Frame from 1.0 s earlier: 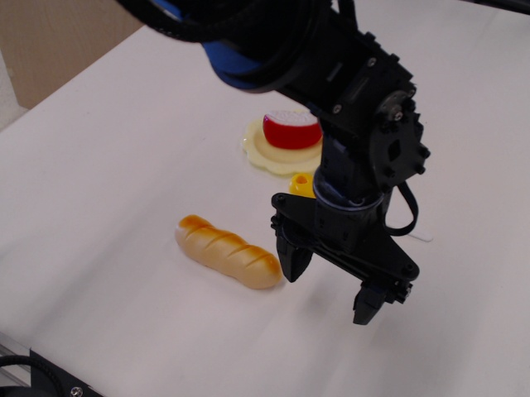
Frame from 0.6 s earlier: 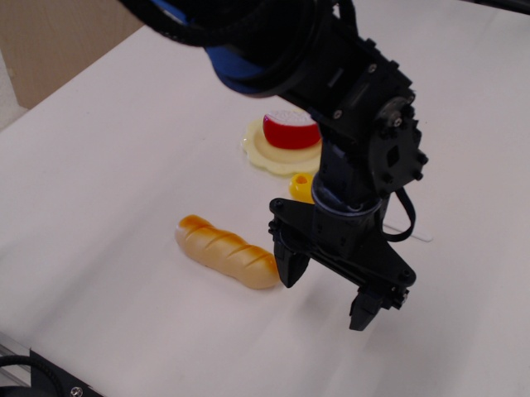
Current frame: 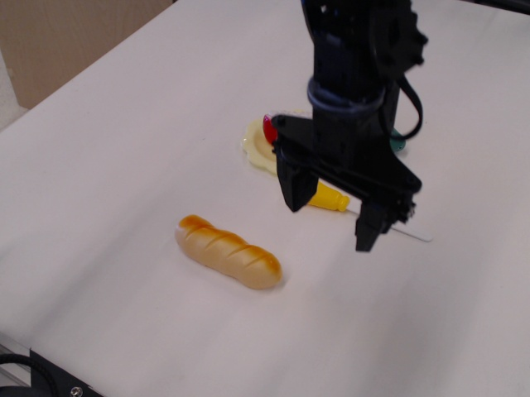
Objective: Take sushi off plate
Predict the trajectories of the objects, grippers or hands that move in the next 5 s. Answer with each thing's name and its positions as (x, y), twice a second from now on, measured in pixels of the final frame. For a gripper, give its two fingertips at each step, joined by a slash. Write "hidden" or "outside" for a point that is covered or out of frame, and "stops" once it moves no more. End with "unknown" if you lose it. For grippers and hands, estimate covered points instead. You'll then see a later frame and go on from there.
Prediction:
red and white toy sushi: (293, 130) (293, 130) (293, 130) (293, 130) (293, 130) (292, 133) (262, 123) (204, 135) (154, 173) (159, 187) (162, 195)
black robot gripper: (296, 209)/(364, 250) (252, 123)/(289, 156) (249, 86)/(274, 114) (266, 89)/(288, 117) (273, 102)/(294, 131) (285, 118)/(302, 147) (255, 109)/(275, 138) (196, 122)/(220, 149) (145, 160)/(172, 185) (140, 167)/(174, 193) (137, 170)/(176, 198)

